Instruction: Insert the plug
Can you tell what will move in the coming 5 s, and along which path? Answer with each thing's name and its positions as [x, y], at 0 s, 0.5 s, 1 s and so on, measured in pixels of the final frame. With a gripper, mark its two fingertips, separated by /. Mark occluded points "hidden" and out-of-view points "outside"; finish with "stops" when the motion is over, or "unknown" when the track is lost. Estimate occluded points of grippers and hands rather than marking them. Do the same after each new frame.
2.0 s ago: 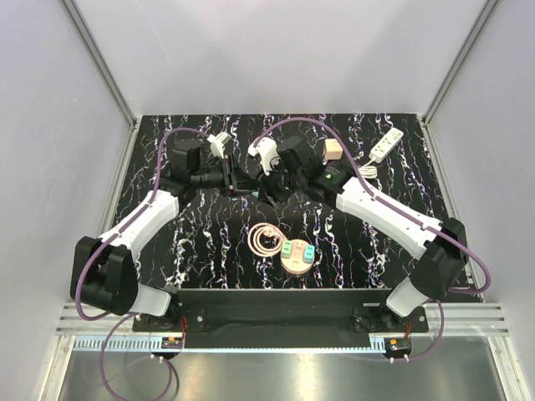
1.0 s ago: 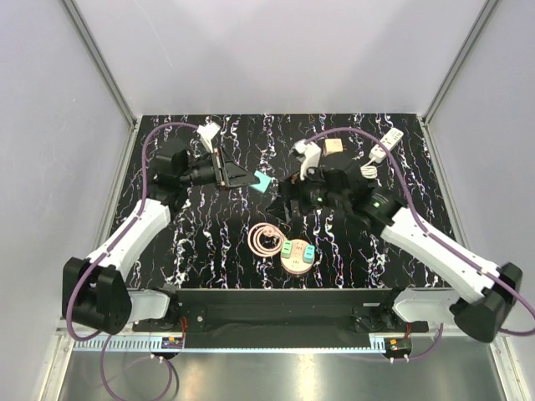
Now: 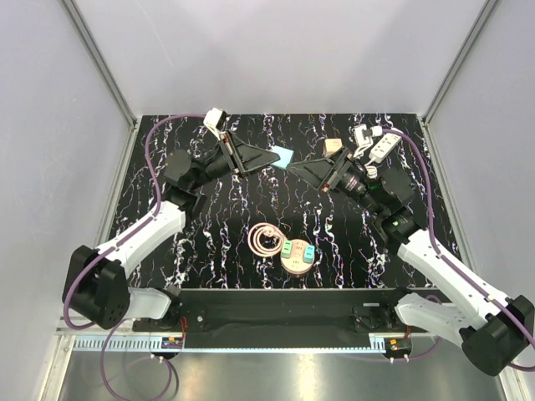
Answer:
teal plug adapter: [281, 158] [289, 162] [293, 166] [294, 167] [297, 169] [335, 157] [373, 144] [384, 142] [388, 138] [385, 138] [369, 150]
robot's left gripper: [280, 156]/[279, 155] [288, 160]/[287, 159] [291, 163]/[290, 162] [293, 165]/[291, 163] [293, 172]/[291, 167] [267, 178]/[279, 174] [231, 184]/[256, 187] [232, 194]/[256, 198] [236, 198]/[259, 201] [238, 199]/[260, 200] [256, 173]/[276, 174]
robot's right gripper: [288, 165]/[291, 165] [299, 162]/[302, 163] [297, 165]/[301, 166] [298, 166]/[299, 166] [298, 169]/[300, 170] [333, 141]/[338, 144] [376, 138]/[382, 143] [391, 137]/[397, 141] [389, 128]/[396, 131] [387, 135]/[393, 138] [371, 144]/[377, 147]

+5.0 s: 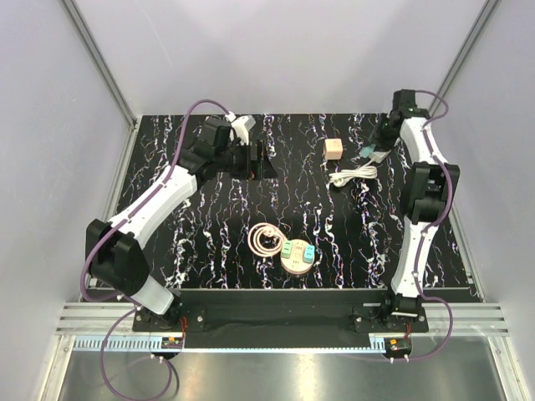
teal plug adapter: [367, 151] [363, 170] [367, 189] [376, 180] [384, 160] stops
white power strip: [386, 145] hidden hidden [384, 173] stops
robot's left gripper: [256, 174]/[276, 175] [247, 178]/[268, 181] [245, 181]/[266, 184] [244, 179]/[265, 183] [240, 177]/[261, 179] stops
robot's right gripper: [367, 147]/[373, 150] [361, 161]/[366, 164] [363, 183]/[369, 186] [375, 177]/[383, 179] [383, 155]/[389, 157] [383, 158]/[390, 160] stops

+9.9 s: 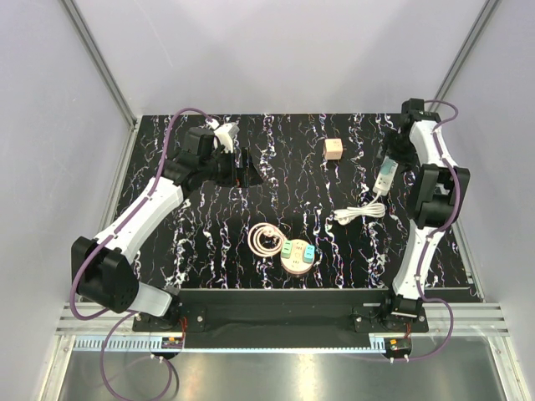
pink cube adapter: [333, 149] [333, 149] [333, 149] [331, 152] [299, 160] [275, 178] [273, 180] [273, 183] [271, 185] [264, 198] [263, 195]
robot's left gripper: [240, 179]/[262, 181] [239, 179]/[261, 180] [238, 178]/[259, 179] [237, 178]/[259, 178] [233, 171]/[250, 165] [256, 177]/[269, 174] [265, 185]/[277, 180] [270, 186]/[277, 182] [263, 189]/[271, 189] [256, 193]/[262, 211] [257, 188]/[265, 207]
robot's right gripper: [380, 165]/[400, 172] [345, 141]/[366, 143] [326, 146]/[344, 143] [326, 150]/[338, 147] [294, 171]/[307, 161] [277, 187]/[289, 172] [274, 187]/[285, 172] [273, 191]/[287, 174] [282, 202]/[303, 188] [304, 202]/[322, 196] [282, 198]/[302, 192]

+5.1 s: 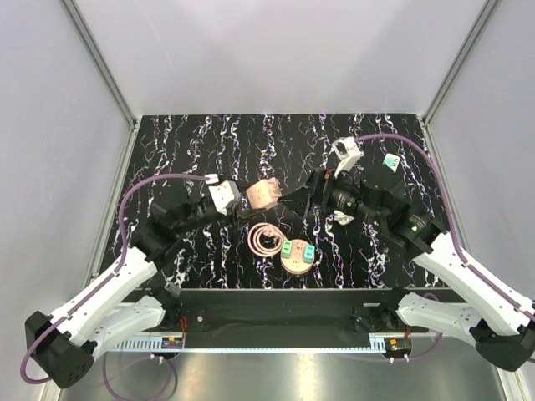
pink cube adapter: [263, 194] [266, 189] [268, 169] [271, 154] [275, 165] [281, 166] [282, 166] [280, 179] [278, 187] [274, 192] [267, 178]
robot's left gripper: [257, 187]/[265, 207] [256, 189]/[265, 209] [264, 162]/[272, 172] [274, 154]/[266, 159] [276, 167]/[266, 171] [282, 170]/[273, 172] [284, 170]/[274, 171] [268, 161]/[275, 172] [269, 180]/[282, 187] [271, 190]/[279, 193] [259, 181]/[265, 176]
robot's right gripper: [279, 198]/[299, 192] [267, 202]/[287, 195] [291, 190]/[310, 173] [290, 199]/[307, 168] [282, 185]/[299, 150] [280, 181]/[294, 148] [282, 178]/[291, 154] [284, 191]/[290, 168] [277, 198]/[281, 176] [276, 203]/[278, 182] [281, 190]/[299, 158]

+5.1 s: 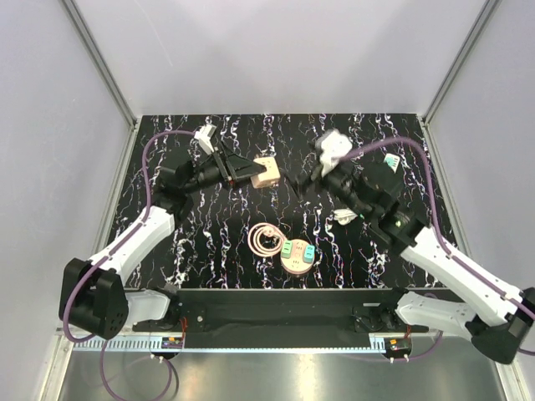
pink cube adapter: [265, 172] [259, 151] [260, 155] [263, 153] [288, 158] [375, 179] [385, 176] stops
robot's left gripper: [261, 174]/[265, 167] [258, 157]/[255, 144] [260, 162]/[257, 147] [265, 161]/[261, 146] [267, 177]/[265, 154] [219, 164]/[244, 159] [211, 188]/[239, 190] stops
robot's right gripper: [282, 169]/[307, 144] [272, 159]/[300, 144] [258, 163]/[283, 146] [257, 158]/[272, 150] [280, 160]/[298, 157] [367, 172]/[386, 178] [378, 170]/[395, 177] stops

